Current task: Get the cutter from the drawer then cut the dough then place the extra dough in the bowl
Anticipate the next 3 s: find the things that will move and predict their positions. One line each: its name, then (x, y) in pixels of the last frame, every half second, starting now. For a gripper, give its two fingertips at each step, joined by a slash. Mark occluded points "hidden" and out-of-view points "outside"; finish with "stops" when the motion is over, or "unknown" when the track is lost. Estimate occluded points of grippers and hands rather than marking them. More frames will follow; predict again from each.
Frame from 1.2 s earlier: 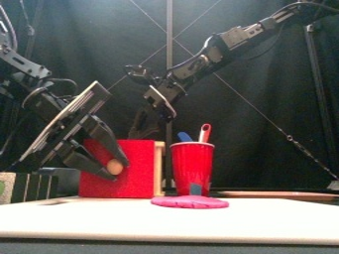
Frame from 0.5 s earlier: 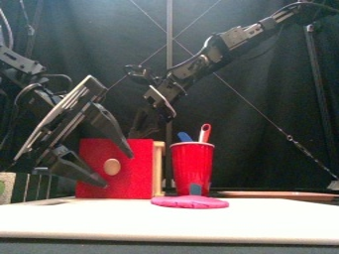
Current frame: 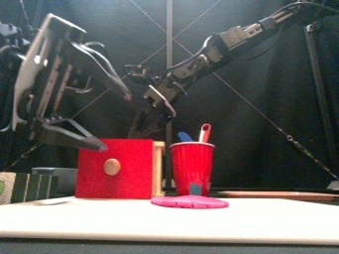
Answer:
round metal dough cutter: hidden hidden hidden hidden hidden (118, 143) (153, 106)
left gripper: (130, 98)/(106, 148) (105, 57)/(90, 98) (91, 59)/(61, 81) (78, 54)/(52, 78) (75, 60)/(50, 82) (71, 71)/(47, 89) (70, 78)/(47, 92)
right gripper: (129, 141)/(132, 142) (129, 133)/(133, 135) (127, 127)/(132, 129) (122, 140)/(130, 142) (120, 159)/(130, 158) (117, 144)/(122, 144) (151, 96)/(155, 97)

